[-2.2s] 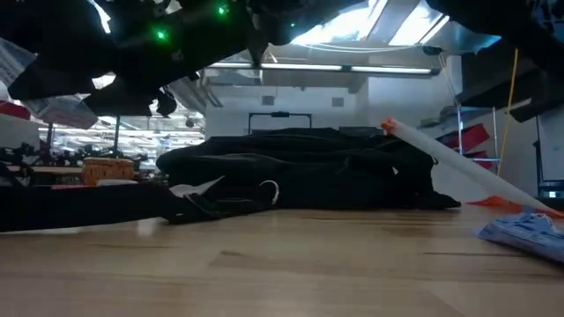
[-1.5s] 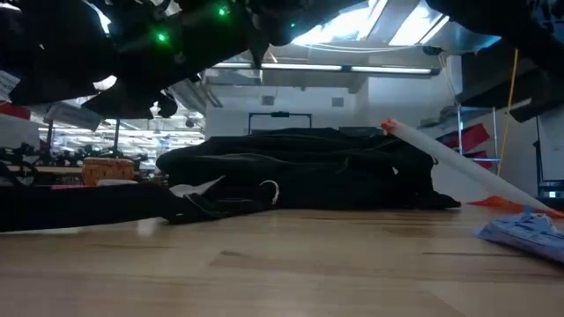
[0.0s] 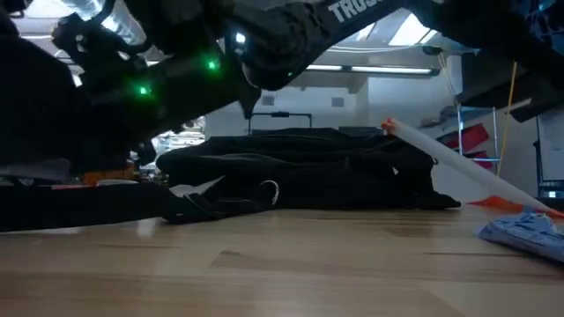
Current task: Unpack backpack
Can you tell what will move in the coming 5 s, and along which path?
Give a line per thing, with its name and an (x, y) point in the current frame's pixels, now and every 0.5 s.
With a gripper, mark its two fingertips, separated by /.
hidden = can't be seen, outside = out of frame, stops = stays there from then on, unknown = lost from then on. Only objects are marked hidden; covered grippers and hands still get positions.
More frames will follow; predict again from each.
white cardboard box: (22, 174) (20, 185) (19, 192) hidden hidden hidden hidden hidden hidden hidden hidden
pink container with white label: (101, 191) (106, 191) (112, 191) (117, 192) (122, 193) stops
left gripper: outside outside outside outside outside (41, 48)/(9, 97) (142, 75)/(97, 108) (243, 102)/(185, 119) (283, 117)/(220, 126) (282, 124)/(219, 129) (282, 127)/(224, 124)
right gripper: (0, 169)/(53, 174) (0, 182)/(50, 184) (0, 186)/(47, 186) (0, 178)/(43, 177) (20, 161)/(61, 157) (122, 106)/(166, 95) outside outside outside outside (490, 202)/(525, 214)

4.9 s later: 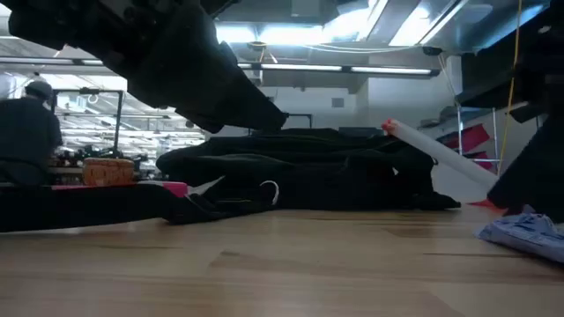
blue plastic packet: (533, 236) (538, 232) (537, 232) (533, 233) (531, 234) (533, 234) (541, 234) (536, 231) (492, 194) (256, 95) (145, 190)
left gripper: (284, 125)/(220, 129) (274, 134)/(238, 101) (270, 133)/(244, 90) (268, 128)/(245, 88) (264, 127)/(244, 88) (261, 131)/(242, 91) (261, 131)/(242, 91) (261, 131)/(242, 91) (252, 115)/(240, 83) (99, 39)/(132, 11) (44, 51)/(32, 58)
right gripper: (490, 199)/(524, 213) (489, 212)/(528, 218) (477, 204)/(509, 207) (460, 186)/(481, 189) (459, 166)/(471, 170) (522, 184)/(536, 188) (554, 214)/(562, 216) (555, 229)/(562, 229) (483, 178)/(495, 183) (242, 13)/(257, 19) (95, 39)/(132, 51)

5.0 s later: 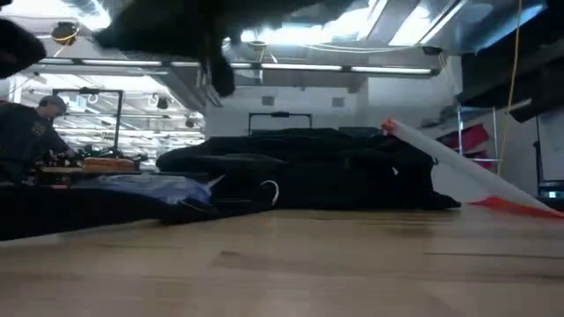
black backpack: (301, 171) (301, 171) (301, 171) (301, 171) (301, 171) (301, 172) (301, 173) (301, 172) (293, 157) (287, 135) (292, 137)
blue plastic packet: (145, 190) (132, 210) stops
translucent pouch with orange trim: (478, 174) (478, 174) (478, 174) (478, 174) (478, 174) (478, 175) (478, 176) (478, 177) (481, 176) (482, 185) (491, 199)
left gripper: (44, 51)/(32, 58) (55, 58)/(42, 44) (100, 77)/(77, 48) (146, 97)/(112, 51) (153, 97)/(120, 53) (157, 99)/(127, 55) (178, 131)/(153, 80) (196, 166)/(164, 102) (197, 148)/(169, 95) (195, 130)/(172, 86) (196, 131)/(172, 86)
right gripper: (95, 39)/(132, 51) (171, 104)/(194, 99) (264, 100)/(289, 100) (357, 97)/(384, 100) (328, 129)/(358, 132) (302, 162)/(335, 164) (308, 171)/(323, 172) (310, 167)/(319, 168) (303, 106)/(312, 107) (297, 37)/(306, 37) (295, 0)/(305, 0)

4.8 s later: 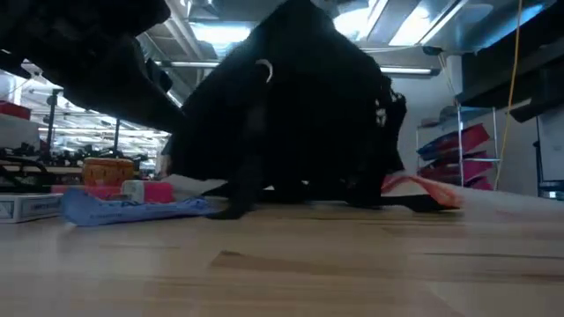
black backpack: (286, 119) (301, 165) (301, 165) (301, 165) (301, 158) (301, 150) (318, 138) (346, 122) (375, 106) (383, 119) (383, 123)
translucent pouch with orange trim: (480, 198) (507, 201) (507, 201) (507, 201) (505, 200) (503, 200) (512, 198) (529, 196) (546, 194) (533, 220) hidden
right gripper: (295, 0)/(305, 0) outside outside (326, 163)/(375, 163) (331, 137)/(366, 137) (338, 105)/(355, 105) outside outside outside outside outside

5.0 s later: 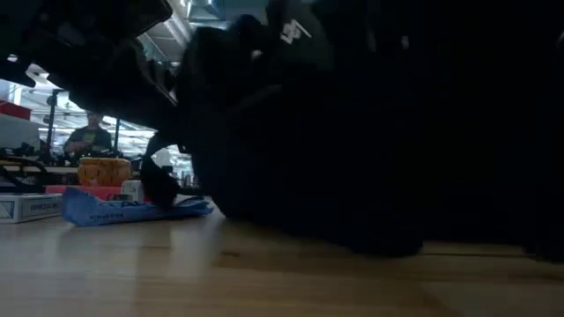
black backpack: (383, 123) (395, 123) (407, 123) (413, 131) (411, 151) (407, 158) (411, 178) (419, 183) stops
blue plastic packet: (132, 210) (132, 210) (132, 210) (130, 210) (124, 210) (115, 211) (107, 211) stops
pink container with white label: (113, 193) (113, 193) (113, 193) (111, 193) (107, 193) (102, 193) stops
left gripper: (198, 132)/(175, 85) outside outside outside (194, 42)/(208, 14) (264, 30)/(220, 44) (330, 122)/(304, 132) (335, 154)/(323, 158) (332, 156)/(321, 160) (329, 159)/(320, 161) (328, 160)/(319, 162)
right gripper: outside outside outside (468, 49)/(481, 49) (480, 52)/(493, 52) (480, 57)/(493, 57) (485, 119)/(498, 119) (480, 119)/(520, 119) (434, 129)/(471, 129) (387, 139)/(422, 140) (354, 138)/(386, 138)

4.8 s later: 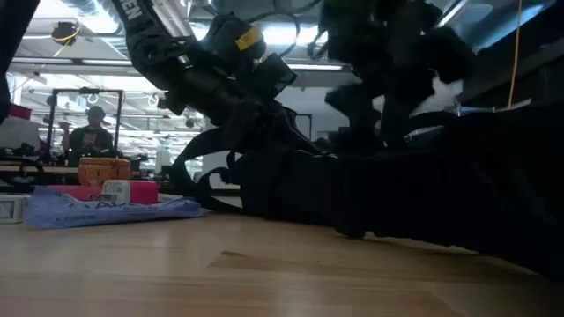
right gripper: (360, 144)/(393, 146) (346, 128)/(375, 125) (339, 132)/(372, 128) (351, 154)/(376, 154) (368, 153)/(376, 153) (402, 137)/(411, 136) (412, 143)/(425, 139) (377, 155)/(404, 155) (395, 160)/(409, 160) (405, 178)/(421, 178) (404, 176)/(418, 176)

